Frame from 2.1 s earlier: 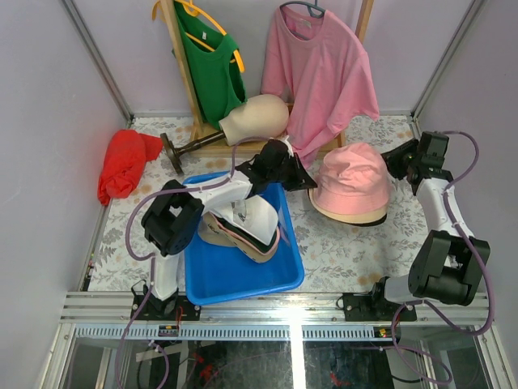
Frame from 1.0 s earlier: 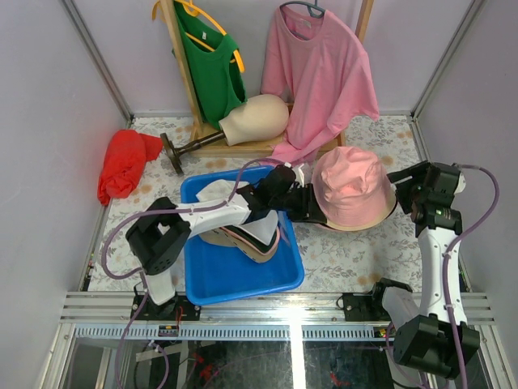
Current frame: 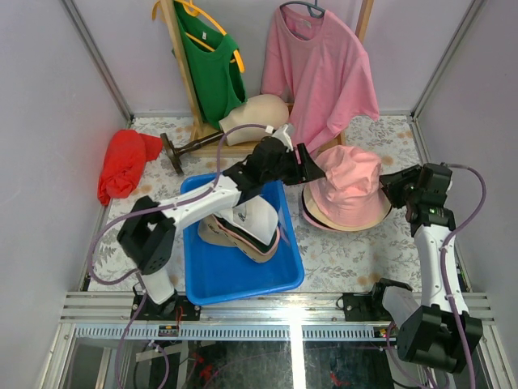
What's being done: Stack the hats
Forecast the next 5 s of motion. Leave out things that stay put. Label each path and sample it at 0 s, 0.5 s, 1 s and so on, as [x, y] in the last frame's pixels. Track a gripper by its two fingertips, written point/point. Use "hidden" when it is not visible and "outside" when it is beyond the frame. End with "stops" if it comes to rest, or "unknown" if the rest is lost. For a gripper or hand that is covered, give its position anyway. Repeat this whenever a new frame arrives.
stack of pink and beige bucket hats: [346, 190] [346, 188] [351, 183] [370, 173] [382, 160] stops
robot's left gripper: [313, 175]/[324, 173] [321, 175]/[329, 173] [331, 175]/[338, 173] [351, 165]/[357, 164] [363, 157]/[372, 153] [353, 161]/[363, 155] [346, 160]/[358, 154] [334, 164]/[347, 157] [338, 157]/[346, 146] [346, 140]/[349, 129] [348, 136]/[349, 130]
robot's right gripper: [379, 177]/[383, 187] [377, 186]/[379, 189] [378, 184]/[380, 189] [395, 177]/[397, 184] [408, 159]/[409, 166] [410, 153]/[413, 165] [426, 141]/[430, 157] [421, 138]/[425, 155] [416, 135]/[420, 152] stops

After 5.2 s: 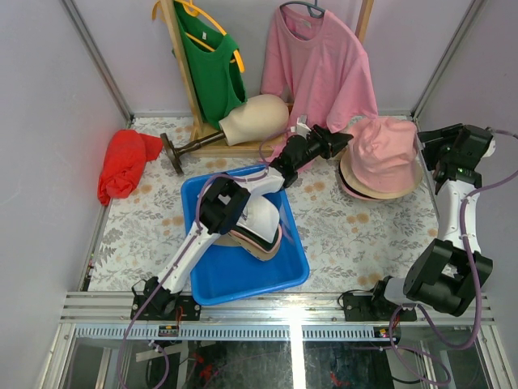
robot's left gripper: [349, 136]/[349, 134] [347, 143]/[347, 143] [346, 150]/[346, 150] [347, 150]/[347, 150] stops
robot's right gripper: [421, 133]/[425, 150] [425, 136]/[430, 153] [416, 143]/[420, 160] [415, 147]/[420, 164] [411, 151]/[412, 162] [413, 159]/[413, 159] [417, 163]/[417, 163] [421, 162]/[421, 168] [423, 149]/[425, 162] [418, 145]/[420, 158] [413, 140]/[415, 152]

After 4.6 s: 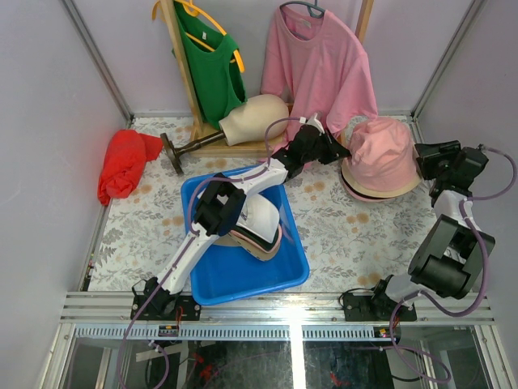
robot's right gripper: [417, 144]/[419, 157] [412, 139]/[414, 151] [410, 146]/[410, 147] [413, 149]/[413, 149] [420, 155]/[420, 155] [425, 172]/[425, 172] [431, 150]/[432, 161] [422, 143]/[426, 157] [416, 145]/[420, 158] [410, 143]/[414, 155] [406, 145]/[408, 157]

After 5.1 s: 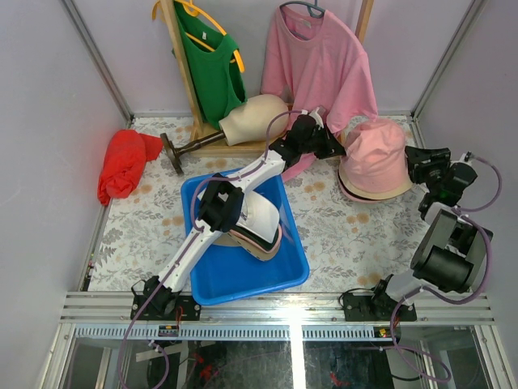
stack of pink and beige bucket hats: [375, 161] [370, 161] [369, 162] [369, 165] [371, 167] [373, 169] [374, 176] [375, 177] [376, 178] [373, 178] [372, 180]
robot's left gripper: [344, 149]/[344, 149] [343, 150]/[343, 150] [341, 152]/[341, 152] [339, 154]/[339, 154] [339, 154]/[339, 154] [343, 164]/[343, 164] [344, 176]/[346, 176] [332, 189]/[342, 186] [321, 168]/[332, 164] [339, 145]/[350, 139] [342, 159]/[353, 154]
robot's right gripper: [405, 147]/[405, 158] [397, 152]/[395, 158] [396, 154]/[396, 154] [405, 157]/[405, 157] [409, 162]/[409, 162] [410, 184]/[410, 184] [420, 181]/[420, 183] [431, 165]/[434, 177] [420, 141]/[425, 153] [393, 137]/[398, 147] [391, 136]/[396, 146]

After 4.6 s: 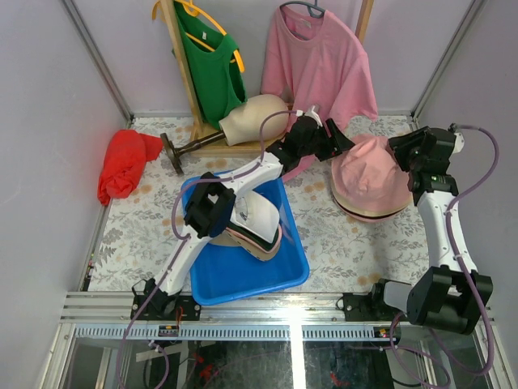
stack of pink and beige bucket hats: [372, 178] [372, 181] [372, 184] [373, 185] [374, 185] [375, 185] [375, 185] [375, 184] [375, 184] [378, 180] [386, 171]
robot's left gripper: [343, 150]/[354, 144] [341, 164]/[352, 159] [339, 182]/[350, 178] [318, 183]/[329, 178] [313, 169]/[325, 164] [309, 159]/[322, 155] [264, 152]/[282, 151] [240, 182]/[259, 179] [239, 178]/[258, 176] [234, 175]/[254, 173] [233, 175]/[252, 173]
robot's right gripper: [391, 139]/[396, 149] [391, 135]/[396, 145] [394, 140]/[399, 151] [398, 147]/[403, 158] [411, 135]/[419, 151] [413, 125]/[425, 139] [386, 117]/[404, 126] [334, 157]/[352, 159] [339, 206]/[354, 210] [350, 208]/[364, 213] [363, 195]/[377, 202]

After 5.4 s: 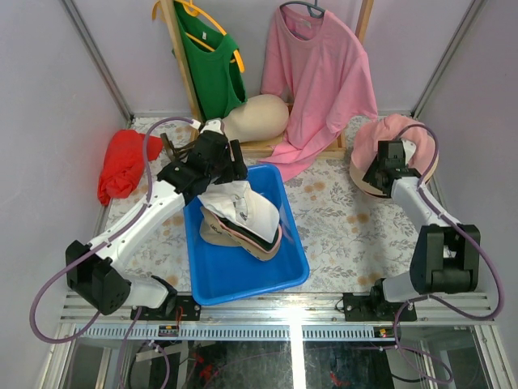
stack of pink and beige bucket hats: [394, 156] [395, 142] [396, 127] [397, 113] stops
blue plastic bin: [244, 235] [244, 235] [244, 235] [244, 235] [244, 235] [244, 235] [244, 235] [272, 237] [288, 243] stops
stack of baseball caps: [241, 220] [241, 220] [241, 220] [241, 220] [242, 220] [242, 220] [243, 220] [271, 222] [289, 227] stops
mannequin head on stand: [239, 127] [239, 127] [239, 127] [239, 127] [239, 127] [239, 127] [239, 127] [239, 127] [238, 120] [239, 117] [240, 115]
robot's left gripper: [228, 173]/[247, 169] [221, 161]/[240, 156] [203, 155]/[225, 149] [194, 149]/[219, 146] [187, 147]/[214, 145] [191, 153]/[217, 152] [193, 151]/[218, 150] [194, 140]/[219, 143] [199, 133]/[222, 139] [200, 131]/[222, 137] [197, 126]/[219, 132]
robot's right gripper: [371, 179]/[384, 186] [371, 148]/[383, 154] [368, 132]/[380, 138] [360, 133]/[374, 142] [303, 173]/[320, 176] [285, 197]/[303, 196] [283, 207]/[288, 206] [312, 215]/[317, 215] [333, 224]/[338, 224] stops

